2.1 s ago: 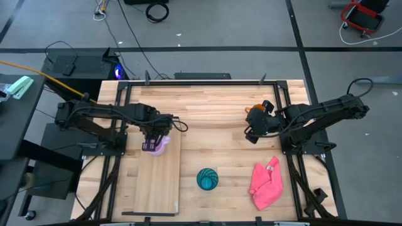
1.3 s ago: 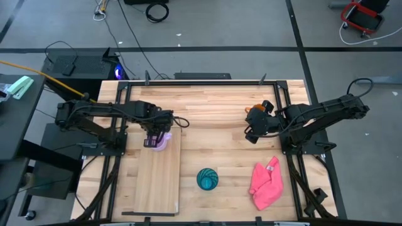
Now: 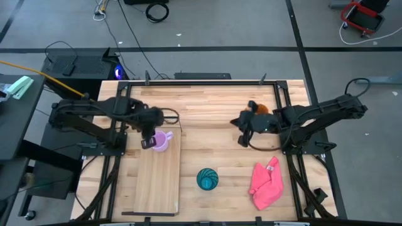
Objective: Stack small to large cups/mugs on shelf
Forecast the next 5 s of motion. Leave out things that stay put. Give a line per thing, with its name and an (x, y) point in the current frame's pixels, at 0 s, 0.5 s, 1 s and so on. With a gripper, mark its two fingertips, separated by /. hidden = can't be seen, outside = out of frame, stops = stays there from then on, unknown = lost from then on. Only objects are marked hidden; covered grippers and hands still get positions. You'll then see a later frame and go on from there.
robot's left gripper: (154, 129)/(155, 133) (151, 149)/(152, 151) (153, 152)/(153, 153) (154, 149)/(155, 150) (154, 149)/(155, 149) (155, 149)/(155, 149) (154, 149)/(155, 149) (154, 150)/(154, 151) stops
robot's right gripper: (230, 123)/(231, 122) (212, 125)/(212, 125) (200, 129)/(200, 129) (185, 128)/(185, 128) (176, 128)/(176, 128) (175, 128)/(175, 128) (173, 131)/(173, 131) (173, 130)/(173, 130) (172, 131)/(172, 131) (171, 136)/(171, 136) (172, 139)/(172, 139)

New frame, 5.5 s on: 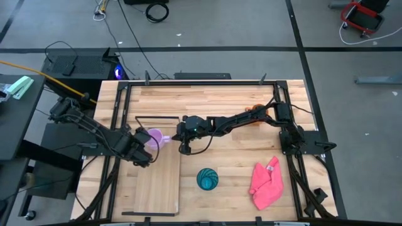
orange mug: (257, 114) (257, 114) (257, 114) (257, 114) (257, 114) (257, 114) (257, 114) (257, 114) (257, 114) (254, 115) (249, 113)
robot's left gripper: (140, 142)/(140, 142) (143, 136)/(143, 136) (145, 137)/(145, 137) (144, 133)/(144, 134) (147, 124)/(147, 125) (157, 115)/(157, 115) stops
robot's right gripper: (172, 139)/(172, 139) (171, 135)/(171, 135) (171, 137)/(171, 137) (176, 132)/(176, 132) (200, 121)/(201, 120) (242, 105)/(243, 103) (262, 103)/(264, 101) (267, 109)/(269, 107) (265, 110)/(267, 109) (262, 110)/(263, 109) (255, 107)/(255, 107)

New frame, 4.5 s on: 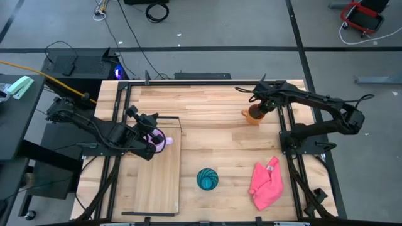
orange mug: (254, 115) (249, 113) (237, 108) (222, 123) (212, 136) stops
robot's right gripper: (262, 110)/(263, 109) (255, 107)/(255, 107) (242, 101)/(242, 101) (223, 116)/(223, 115) (211, 129)/(211, 129) (209, 131)/(209, 130) (208, 130)/(207, 127) (210, 122)/(210, 118) (221, 141)/(221, 139) (212, 146)/(212, 146) (204, 147)/(204, 147)

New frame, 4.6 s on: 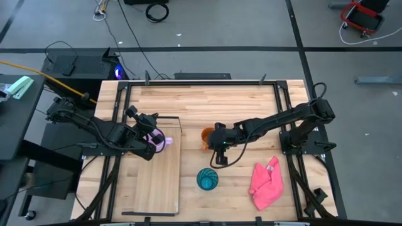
orange mug: (209, 138) (209, 138) (209, 138) (207, 139) (199, 129) stops
robot's left gripper: (158, 113)/(158, 114) (158, 113)/(159, 114) (158, 113)/(158, 114) (158, 113)/(158, 114) (158, 113)/(158, 114) (161, 115)/(162, 116) (188, 118)/(188, 118) (197, 119)/(198, 120) (199, 119)/(200, 120) (195, 121)/(196, 122) (194, 121)/(194, 123)
robot's right gripper: (209, 148)/(209, 148) (203, 146)/(203, 146) (202, 144)/(202, 144) (206, 149)/(206, 149) (212, 148)/(212, 148) (211, 139)/(211, 139) (213, 120)/(213, 119) (215, 115)/(215, 114) (213, 119)/(214, 117) (209, 121)/(209, 119) (207, 123)/(208, 121)

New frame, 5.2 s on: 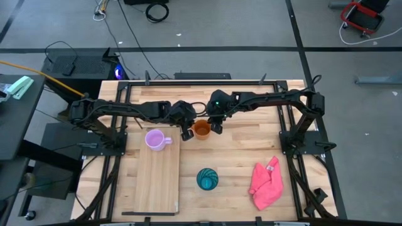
orange mug: (202, 130) (204, 131) (205, 131) (212, 134) (220, 140) (224, 142) (224, 146) stops
robot's left gripper: (194, 121)/(195, 123) (198, 119)/(199, 121) (198, 113)/(199, 115) (197, 114)/(198, 115) (197, 114)/(198, 115) (197, 114)/(197, 115) (197, 114)/(198, 115) (197, 115)/(198, 116) (205, 129)/(205, 131) (207, 136)/(207, 140) (205, 136)/(205, 140)
robot's right gripper: (208, 123)/(208, 121) (208, 122)/(208, 121) (209, 121)/(209, 121) (214, 122)/(214, 122) (214, 131)/(214, 131) (217, 136)/(217, 136) (219, 142)/(219, 142) (219, 141)/(219, 141) (229, 133)/(229, 133) (243, 142)/(244, 140) (238, 155)/(239, 152)

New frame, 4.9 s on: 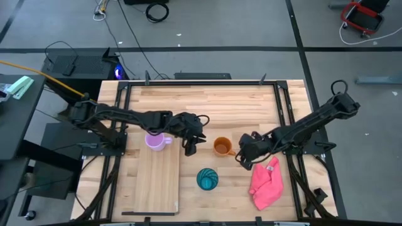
robot's left gripper: (206, 137)/(206, 140) (204, 136)/(205, 139) (204, 136)/(205, 140) (204, 135)/(205, 138) (206, 133)/(207, 136) (213, 130)/(214, 133) (215, 123)/(216, 125) (214, 124)/(216, 126) (211, 131)/(212, 133) (209, 139)/(211, 141) (208, 137)/(210, 140)
robot's right gripper: (239, 154)/(240, 152) (235, 156)/(236, 153) (229, 148)/(231, 145) (225, 140)/(226, 137) (224, 137)/(225, 134) (224, 139)/(225, 136) (231, 146)/(232, 143) (241, 152)/(242, 148) (246, 151)/(247, 147) stops

